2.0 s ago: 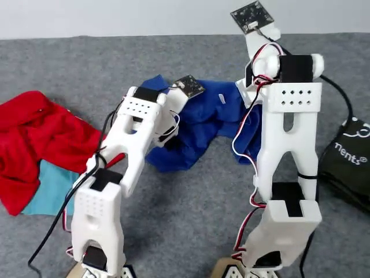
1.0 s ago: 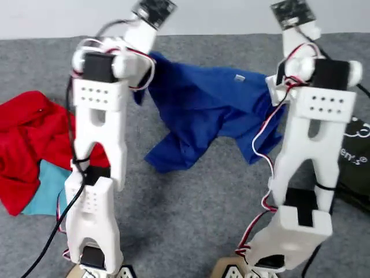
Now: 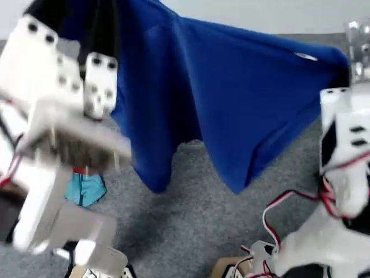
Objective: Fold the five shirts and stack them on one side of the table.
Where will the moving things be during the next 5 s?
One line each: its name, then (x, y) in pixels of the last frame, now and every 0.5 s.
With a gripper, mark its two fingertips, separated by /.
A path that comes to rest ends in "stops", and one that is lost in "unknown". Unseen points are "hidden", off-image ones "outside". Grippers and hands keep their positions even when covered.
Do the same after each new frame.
blue shirt: (199, 81) (234, 177) (241, 170) (248, 163) (242, 159) (202, 164) (213, 165) (209, 167) (203, 170) (197, 173) (197, 173)
left gripper: (78, 0)/(101, 0) (6, 12)/(16, 10) (5, 47)/(13, 46) (4, 82)/(10, 82) (3, 110)/(7, 110) outside outside (3, 152)/(6, 152) (6, 154)/(10, 154) (9, 155)/(13, 155) (10, 156)/(14, 156)
right gripper: (343, 65)/(349, 64) (348, 103)/(354, 102) (305, 88)/(310, 86) (262, 72)/(267, 70) (211, 69)/(215, 66) (155, 99)/(158, 97) (201, 87)/(205, 85) (176, 106)/(181, 103) (186, 127)/(193, 123) (195, 148)/(206, 144) (186, 165)/(196, 160)

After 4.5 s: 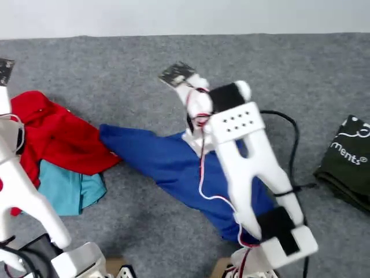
blue shirt: (197, 173) (197, 173) (197, 173) (196, 173) (195, 174) (194, 174) (206, 133) (202, 152) (203, 164) (209, 172) (213, 177)
left gripper: (9, 155)/(13, 155) (10, 156)/(14, 156) (11, 157)/(15, 157) (12, 158)/(16, 158) (12, 158)/(16, 158) (16, 160)/(20, 160) stops
right gripper: (195, 148)/(206, 144) (186, 165)/(196, 160) (176, 182)/(186, 176) (179, 194)/(189, 188) (227, 185)/(238, 183) (234, 184)/(238, 182) (250, 93)/(254, 92) (253, 168)/(257, 166) (255, 188)/(261, 187) (256, 172)/(266, 171) (254, 164)/(267, 165)

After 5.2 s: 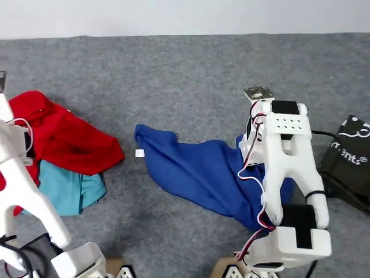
blue shirt: (214, 177) (214, 177) (214, 177) (214, 177) (215, 174) (218, 176) (224, 178) (225, 180) (225, 180) (225, 180) (223, 173)
left gripper: (16, 160)/(20, 160) (21, 163)/(25, 163) (40, 159)/(44, 159) (44, 158)/(48, 158) (44, 158)/(48, 158) (76, 151)/(80, 151) (144, 143)/(151, 143) (192, 145)/(200, 144) (211, 150)/(218, 149) (231, 154)/(236, 153) (226, 132)/(230, 132)
right gripper: (251, 166)/(265, 167) (259, 161)/(272, 163) (259, 164)/(270, 165) (262, 165)/(268, 165) (270, 158)/(274, 157) (285, 175)/(288, 175) (306, 189)/(310, 190) (309, 195)/(313, 196) (308, 197)/(311, 198) (306, 199)/(310, 200) (310, 196)/(314, 197)

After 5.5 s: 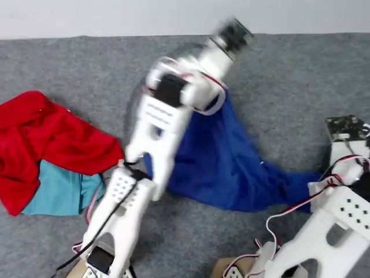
blue shirt: (219, 162) (220, 172) (221, 177) (225, 179) (234, 183) (234, 183) (234, 182) (233, 178) (229, 172) (227, 172) (217, 172)
left gripper: (206, 93)/(210, 93) (110, 47)/(114, 47) (107, 93)/(112, 93) (168, 164)/(175, 161) (216, 196)/(225, 193) (225, 189)/(232, 187) (234, 182)/(239, 180) (219, 160)/(223, 158) (183, 143)/(187, 141) (169, 166)/(175, 164) (155, 167)/(160, 165)
right gripper: (317, 190)/(321, 191) (326, 183)/(330, 184) (319, 180)/(322, 181) (321, 190)/(324, 192) (350, 208)/(353, 211) (354, 213)/(358, 216) (359, 217)/(362, 220) (361, 220)/(365, 223) (354, 212)/(359, 217) (336, 192)/(344, 201) (297, 195)/(308, 201)

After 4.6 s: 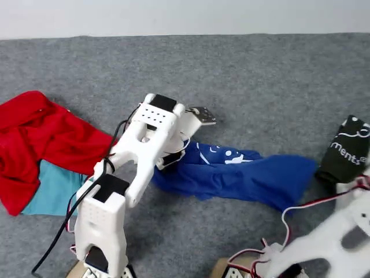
blue shirt: (227, 172) (215, 172) (205, 172) (204, 173) (204, 173) (206, 174) (205, 172) (203, 174) (204, 176) (205, 178) (206, 180)
left gripper: (166, 171)/(172, 169) (152, 166)/(157, 164) (140, 163)/(144, 160) (140, 163)/(144, 160) (139, 159)/(143, 157) (136, 140)/(140, 138) (133, 136)/(137, 134) (138, 144)/(142, 142) (139, 144)/(143, 142) (138, 142)/(142, 140) (138, 141)/(142, 138)
right gripper: (332, 188)/(341, 198) (288, 196)/(299, 202) (253, 205)/(266, 207) (251, 212)/(263, 212) (254, 205)/(259, 206) (266, 178)/(270, 179) (256, 190)/(263, 190) (240, 214)/(252, 213) (239, 217)/(249, 214) (239, 216)/(247, 214) (240, 215)/(246, 213)

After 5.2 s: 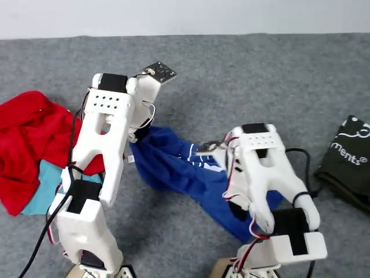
blue shirt: (206, 180) (202, 175) (200, 175) (200, 174) (200, 171) (200, 171) (200, 171) (199, 171) (199, 170) (197, 166) (205, 158)
left gripper: (138, 141)/(142, 138) (135, 138)/(139, 136) (135, 138)/(139, 136) (135, 138)/(139, 136) (135, 138)/(139, 136) (135, 138)/(139, 136) (135, 138)/(139, 136) (135, 138)/(139, 136) (135, 137)/(139, 135) (133, 122)/(137, 120) (143, 109)/(147, 107)
right gripper: (240, 218)/(246, 216) (226, 220)/(232, 216) (221, 204)/(228, 202) (218, 200)/(225, 197) (221, 191)/(231, 188) (220, 199)/(231, 196) (220, 207)/(232, 203) (220, 208)/(228, 205) (224, 200)/(228, 199) (236, 185)/(240, 184) (268, 181)/(272, 178)

